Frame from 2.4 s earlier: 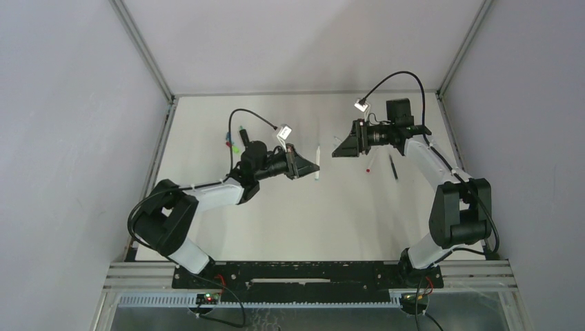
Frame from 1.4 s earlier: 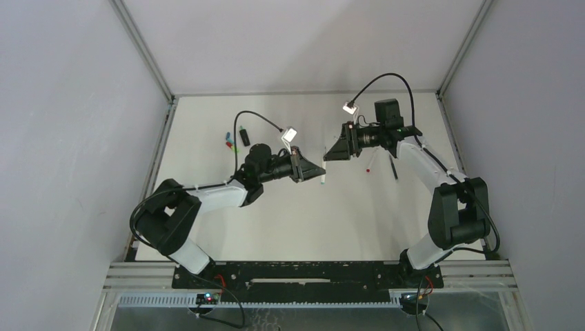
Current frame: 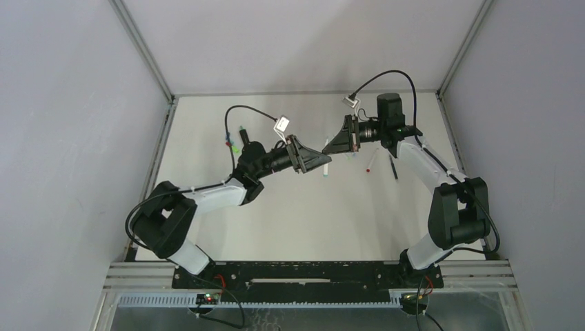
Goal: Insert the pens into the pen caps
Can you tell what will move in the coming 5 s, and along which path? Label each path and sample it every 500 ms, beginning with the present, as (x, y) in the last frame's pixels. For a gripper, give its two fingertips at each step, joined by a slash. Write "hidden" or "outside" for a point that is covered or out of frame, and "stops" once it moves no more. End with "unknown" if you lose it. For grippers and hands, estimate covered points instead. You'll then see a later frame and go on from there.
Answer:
white marker with teal end: (326, 157) (326, 153) (327, 153) (322, 155) (305, 161) (282, 156) (256, 151) (277, 148) (298, 145) (302, 143) (305, 141)
robot's left gripper: (326, 157)/(330, 159) (330, 155)/(331, 156) (332, 155)/(332, 155) (330, 159)/(330, 159) (308, 164)/(310, 165) (282, 157)/(284, 158) (258, 155)/(260, 156) (276, 152)/(277, 153) (304, 148)/(305, 148) (310, 143)/(310, 143) (307, 144)/(311, 147)
robot's right gripper: (323, 152)/(323, 152) (324, 146)/(324, 146) (324, 144)/(324, 144) (329, 144)/(330, 144) (348, 142)/(351, 140) (358, 140)/(363, 137) (356, 142)/(361, 139) (333, 149)/(336, 146) (307, 132)/(309, 130) (299, 136)/(301, 135) (299, 139)/(299, 139)

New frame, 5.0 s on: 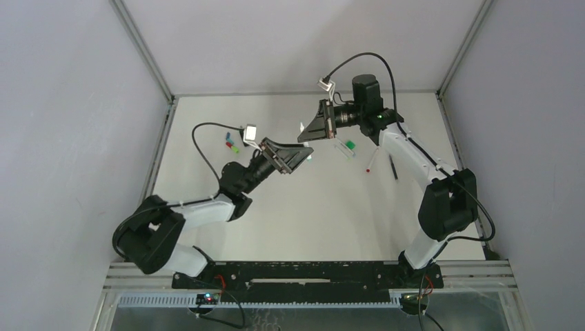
white marker with teal end: (305, 141) (309, 149) (311, 157) (312, 158) (312, 159) (309, 156) (303, 151) (300, 149) (298, 148) (307, 145) (319, 143)
robot's left gripper: (305, 145)/(310, 149) (263, 143)/(275, 151) (286, 142)/(294, 144) (302, 140)/(305, 141) (310, 139)/(310, 139) (304, 135)/(304, 135) (290, 130)/(290, 130) (283, 129)/(283, 129) (281, 128)/(282, 128) (241, 133)/(250, 128) (227, 137)/(232, 132)
robot's right gripper: (299, 139)/(299, 139) (306, 152)/(306, 152) (304, 157)/(304, 157) (304, 158)/(304, 158) (304, 159)/(304, 159) (303, 159)/(302, 156) (293, 158)/(293, 157) (289, 157)/(288, 156) (288, 157)/(288, 157) (306, 150)/(306, 150) (316, 149)/(316, 149)

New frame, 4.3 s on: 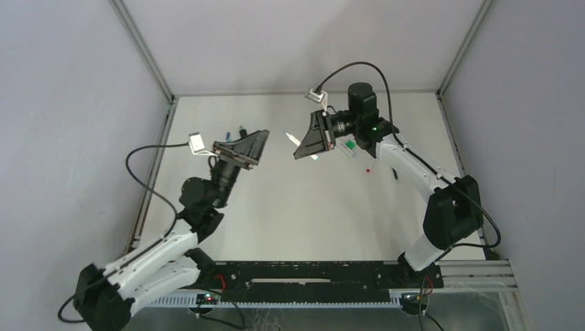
white marker with teal end: (302, 146) (314, 144) (327, 141) (332, 140) (333, 139) (333, 139) (334, 138) (335, 137) (336, 137) stops
teal pen cap: (228, 140) (228, 140) (228, 140) (229, 140) (230, 140) (230, 141) (230, 142) (239, 145) hidden hidden (274, 194)
robot's left gripper: (260, 131)/(266, 130) (230, 149)/(238, 141) (225, 123)/(229, 120) (227, 130)/(229, 128) (228, 135)/(231, 133) (229, 139)/(231, 138) (230, 144)/(231, 142) (237, 147)/(238, 146) (256, 163)/(258, 162) (282, 182)/(284, 182) (276, 192)/(279, 194)
robot's right gripper: (296, 155)/(295, 155) (315, 148)/(315, 147) (320, 150)/(320, 149) (324, 147)/(324, 146) (325, 146)/(325, 146) (325, 146)/(325, 146) (326, 145)/(326, 145) (327, 144)/(327, 144) (329, 144)/(329, 143) stops

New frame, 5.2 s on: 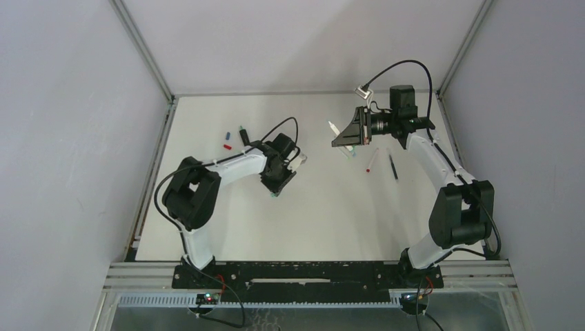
teal pen cap: (274, 194) (275, 194) (275, 194) hidden hidden (268, 181) stops
robot's left gripper: (274, 191)/(279, 195) (279, 182)/(282, 183) (280, 201)/(280, 201) (276, 191)/(276, 191) (270, 187)/(270, 187) (263, 181)/(263, 181) (259, 177)/(259, 177) (248, 164)/(265, 157) (263, 178)/(276, 173) (265, 180)/(271, 178) (266, 181)/(269, 180)

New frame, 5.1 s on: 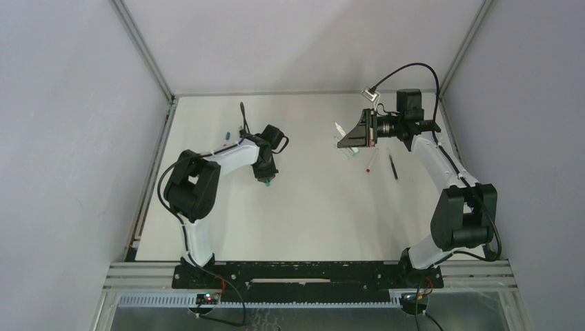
white marker with teal end: (346, 137) (340, 144) (323, 161) (306, 185) (299, 195) (296, 194) (296, 193) (296, 193) (296, 192) (295, 184) (294, 175)
teal pen cap: (268, 183) (268, 181) (272, 177) (277, 181) (279, 181) (280, 182) (281, 182) (281, 182) (281, 182) (281, 173) (280, 164)
robot's left gripper: (266, 181)/(269, 181) (266, 181)/(266, 181) (272, 173)/(272, 173) (276, 181)/(276, 181) (279, 178)/(279, 178) (279, 178)/(279, 178) (280, 179)/(280, 179) (280, 179)/(280, 179) (281, 179)/(281, 179) (282, 180)/(282, 180) (280, 165)/(280, 165)
robot's right gripper: (339, 144)/(339, 144) (338, 146)/(338, 146) (316, 170)/(316, 169) (299, 196)/(300, 195) (294, 205)/(295, 204) (292, 203)/(294, 203) (293, 202)/(295, 202) (294, 202)/(295, 201) (293, 200)/(294, 200) (291, 199)/(293, 199) (289, 184)/(291, 183)

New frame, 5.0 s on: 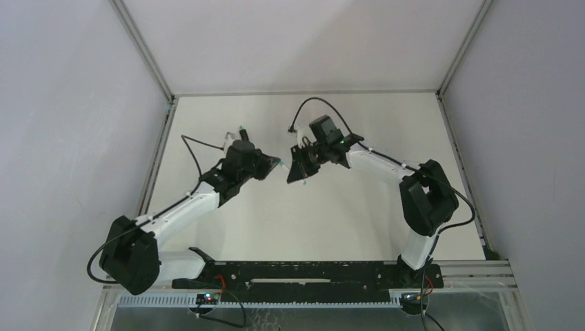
white marker with teal end: (293, 174) (292, 137) (290, 128) (292, 126) (300, 131) (303, 134) (304, 135) (304, 135) (307, 135) (308, 129) (309, 125)
teal pen cap: (280, 163) (278, 122) (276, 112) (277, 110) (285, 116) (287, 119) (288, 121) (288, 121) (291, 121) (292, 114) (292, 110)
robot's left gripper: (279, 160)/(279, 160) (276, 114)/(276, 114) (275, 109)/(276, 108) (265, 119)/(273, 113) (263, 108)/(272, 114) (283, 104)/(287, 106) (284, 105)/(287, 107) (289, 107)/(290, 108) (294, 109)/(294, 109) (296, 100)/(296, 100) (300, 102)/(300, 102)
robot's right gripper: (288, 180)/(290, 179) (285, 138)/(287, 137) (284, 134)/(285, 133) (286, 134)/(286, 132) (294, 142)/(294, 140) (296, 146)/(296, 144) (297, 145)/(296, 143) (297, 145)/(296, 144) (299, 147)/(298, 145) (298, 137)/(298, 135) (302, 136)/(302, 135)

